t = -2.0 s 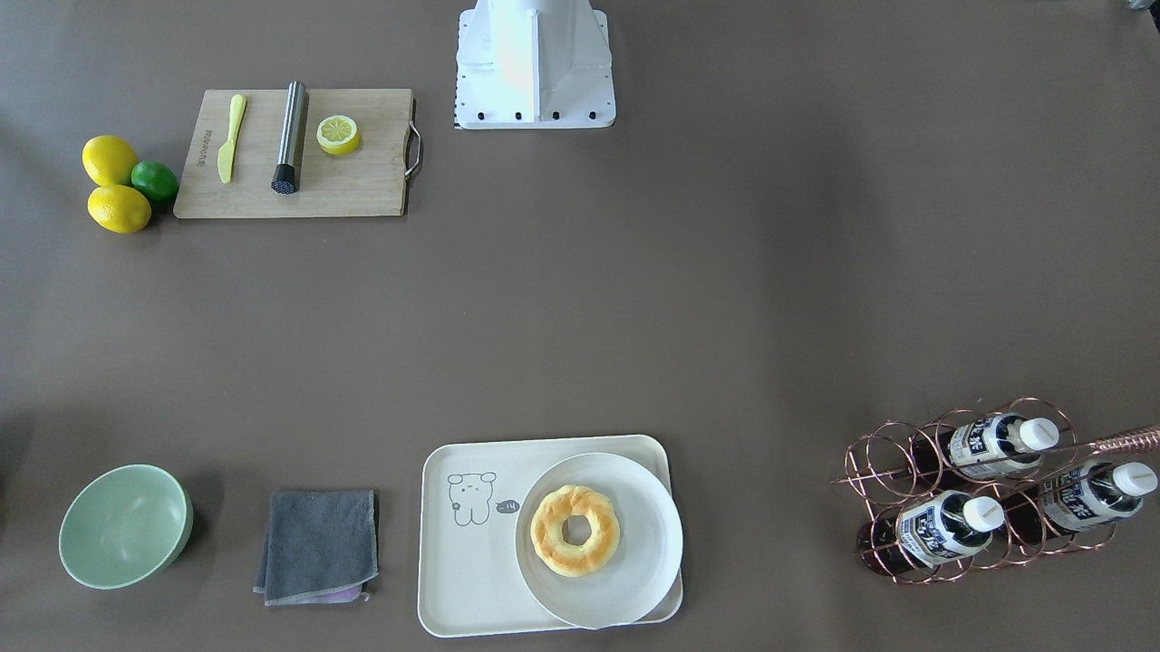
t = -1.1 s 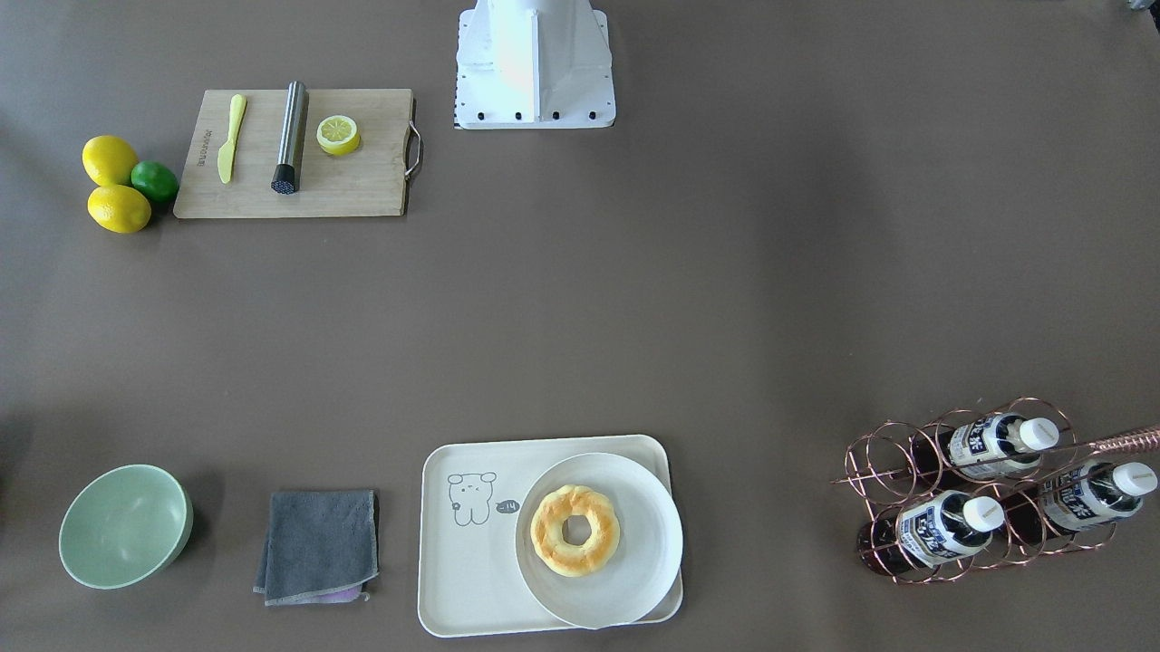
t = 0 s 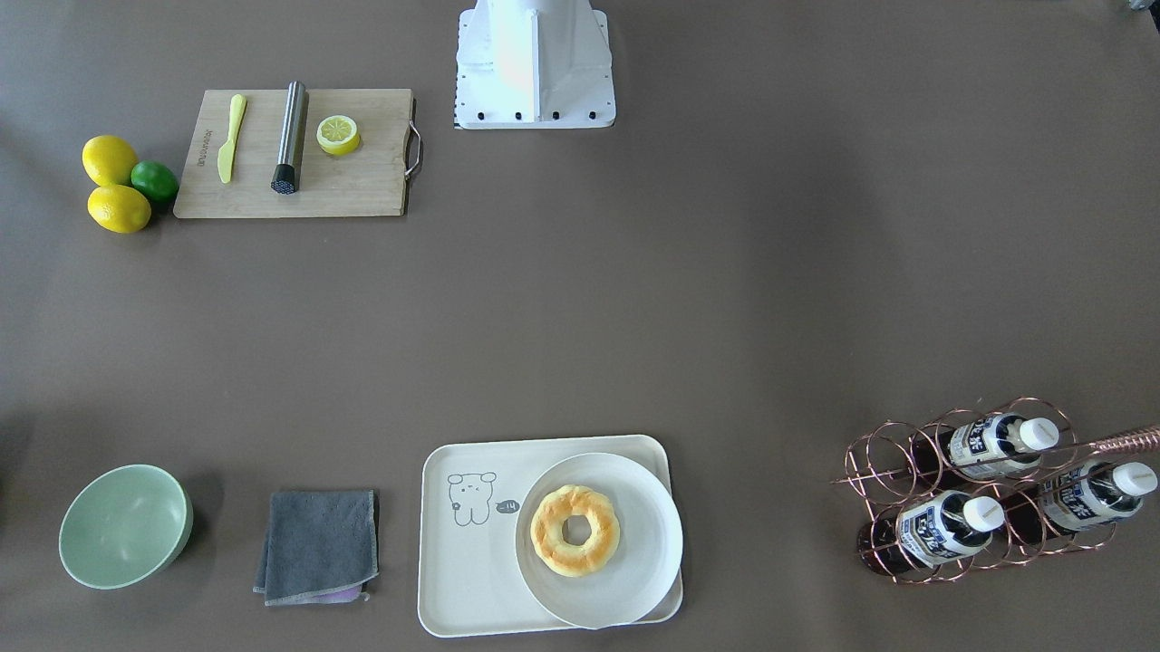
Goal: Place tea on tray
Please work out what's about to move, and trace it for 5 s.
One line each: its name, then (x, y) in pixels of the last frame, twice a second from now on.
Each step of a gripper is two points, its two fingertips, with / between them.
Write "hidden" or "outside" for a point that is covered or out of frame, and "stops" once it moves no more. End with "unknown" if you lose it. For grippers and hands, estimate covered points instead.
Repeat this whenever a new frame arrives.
robot's left gripper: outside outside outside outside outside outside outside/(1148, 264) outside/(1124, 259) (1132, 287)/(1050, 272) (1064, 321)/(984, 315) (1066, 371)/(981, 367)

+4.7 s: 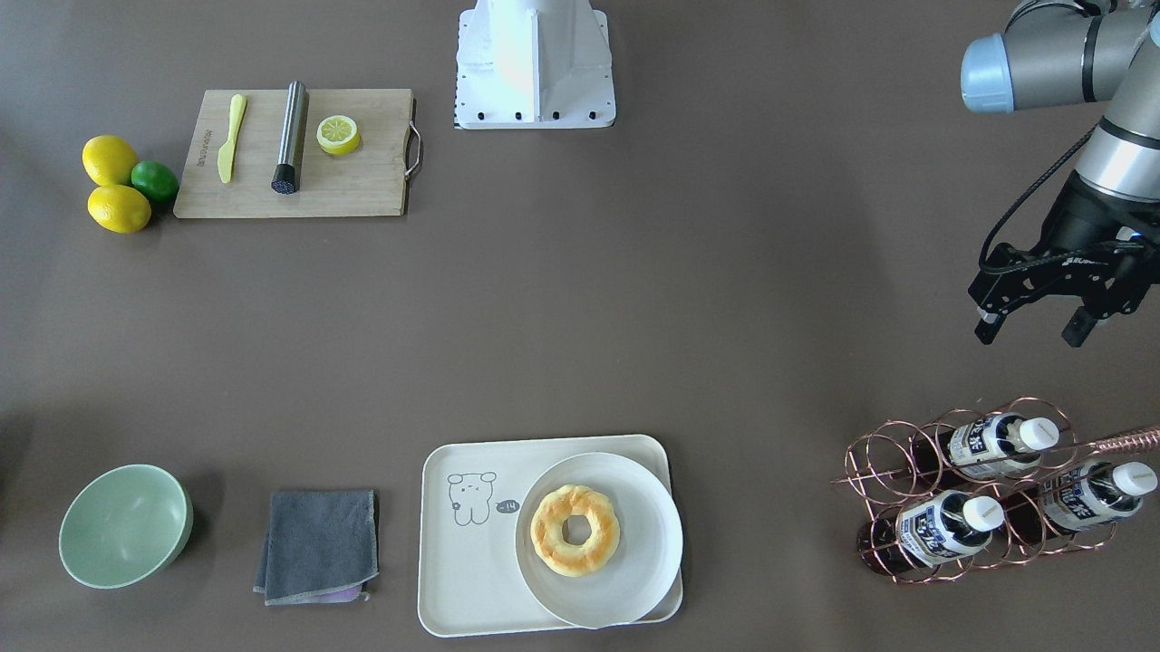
tea bottle with white cap: (981, 447) (981, 447) (981, 447) (981, 447) (981, 447) (981, 447) (981, 447) (1005, 436) (1034, 422) (1027, 349) (993, 281)
robot's left gripper: (1066, 338)/(984, 334) (1063, 384)/(980, 381) (1057, 410)/(987, 408) (1065, 438)/(1001, 437) (1073, 444)/(1021, 442) (1063, 443)/(1022, 441) (1055, 444)/(1020, 442) (1060, 440)/(1029, 438) (1120, 412)/(1087, 410) outside/(1158, 331) (1126, 231)/(1087, 227)

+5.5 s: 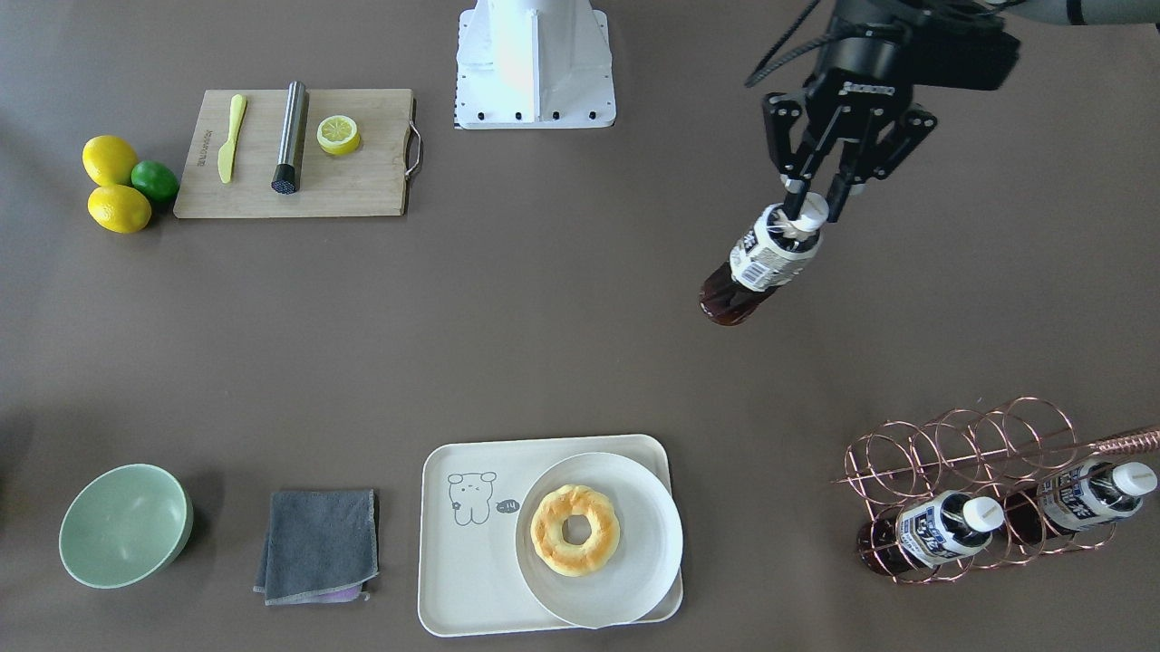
tea bottle with white cap: (763, 264) (682, 264) (602, 264) (525, 265) (524, 273) stops
robot's left gripper: (856, 220)/(823, 218) (650, 205)/(617, 203) (556, 200)/(525, 199) (536, 214)/(507, 214) (532, 226)/(504, 226) (534, 237)/(507, 236) (557, 238)/(502, 236) (567, 217)/(488, 210) (695, 243)/(608, 232) (879, 239)/(785, 231) (1047, 221)/(960, 223)
robot's right gripper: outside outside outside outside outside outside outside outside outside outside (72, 289)/outside

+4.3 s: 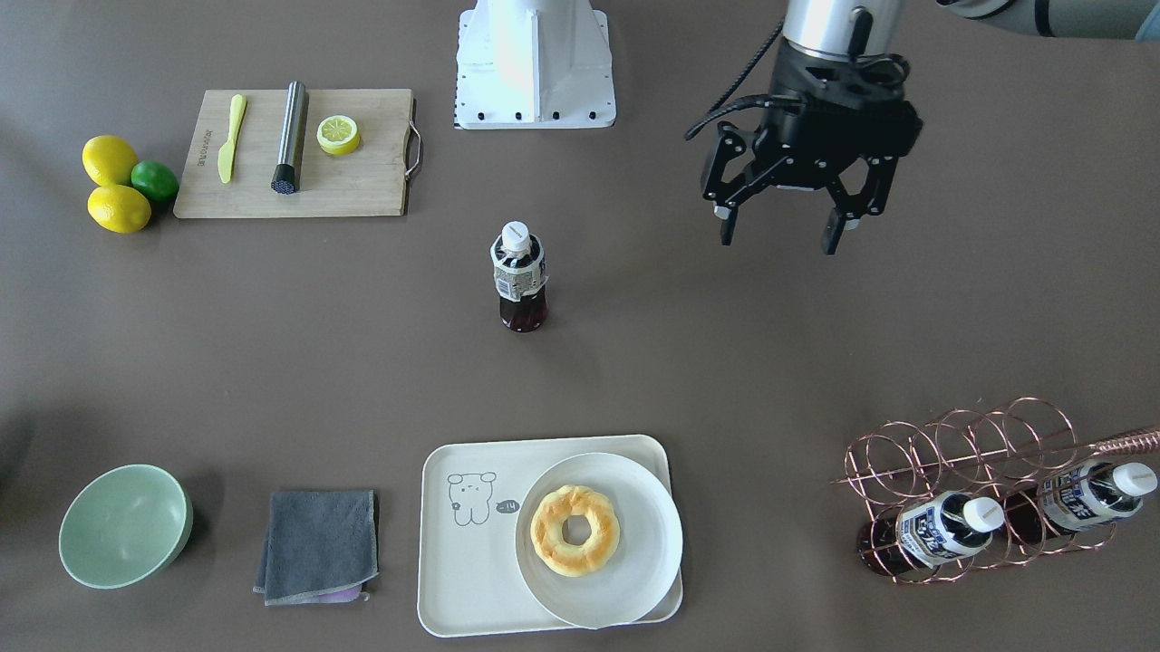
robot's left gripper: (796, 249)/(703, 238) (976, 227)/(885, 225) (1110, 219)/(1030, 223) outside outside outside outside outside outside stops
robot's right gripper: outside outside (172, 260)/(80, 264) (283, 218)/(195, 221) (332, 208)/(245, 214) (381, 203)/(296, 208) (461, 185)/(376, 187) (515, 178)/(433, 178) (528, 196)/(449, 194) (542, 211)/(467, 211) (543, 230)/(477, 230)

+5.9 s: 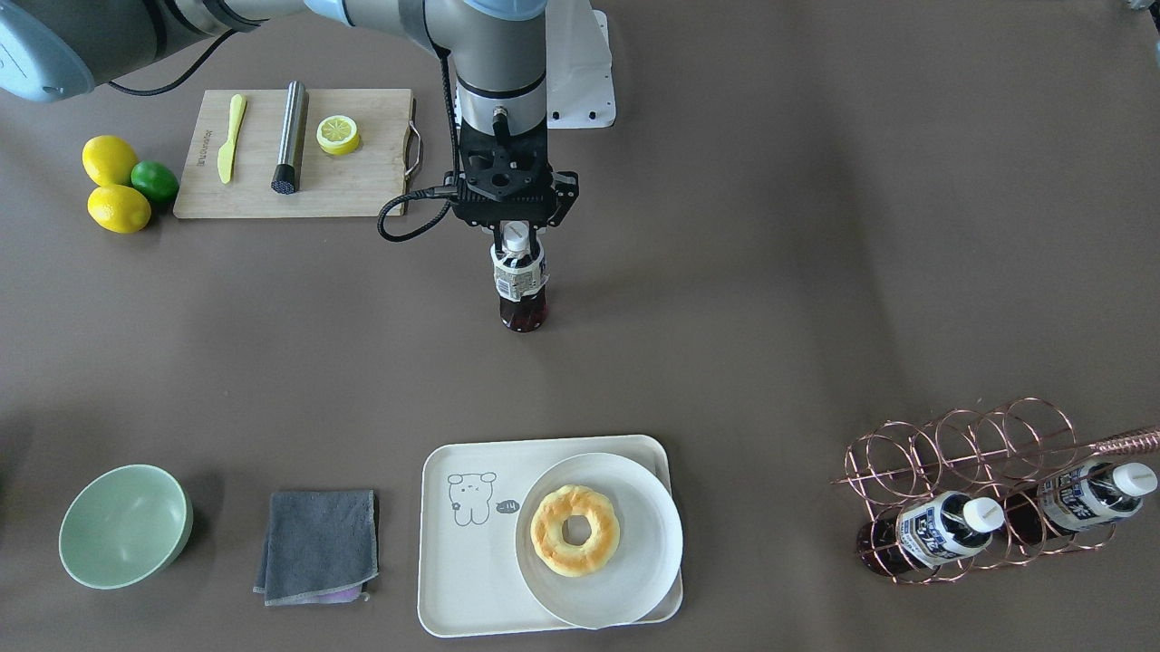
tea bottle with white cap: (520, 279) (507, 297) (493, 315) (479, 372) (465, 455) (451, 539) (462, 540) (453, 537) (441, 534) stops
robot's right gripper: (535, 245)/(496, 246) (532, 244)/(504, 245) (513, 259)/(482, 260) (473, 335)/(438, 336) (461, 458)/(425, 459) (441, 521)/(406, 521) (454, 524)/(421, 524) (461, 514)/(427, 515) (445, 516)/(412, 516) (452, 517)/(392, 516) (472, 499)/(372, 496)

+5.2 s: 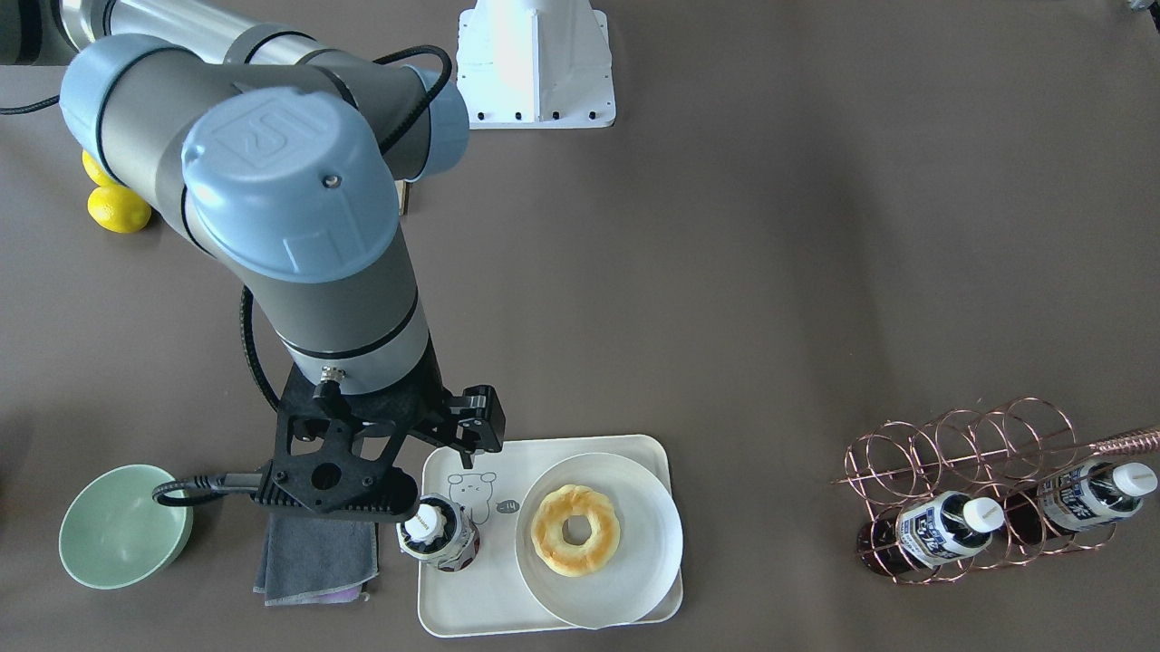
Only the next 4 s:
robot's right gripper: (463, 459)/(359, 453) (233, 392)/(120, 387) outside outside outside outside outside stops

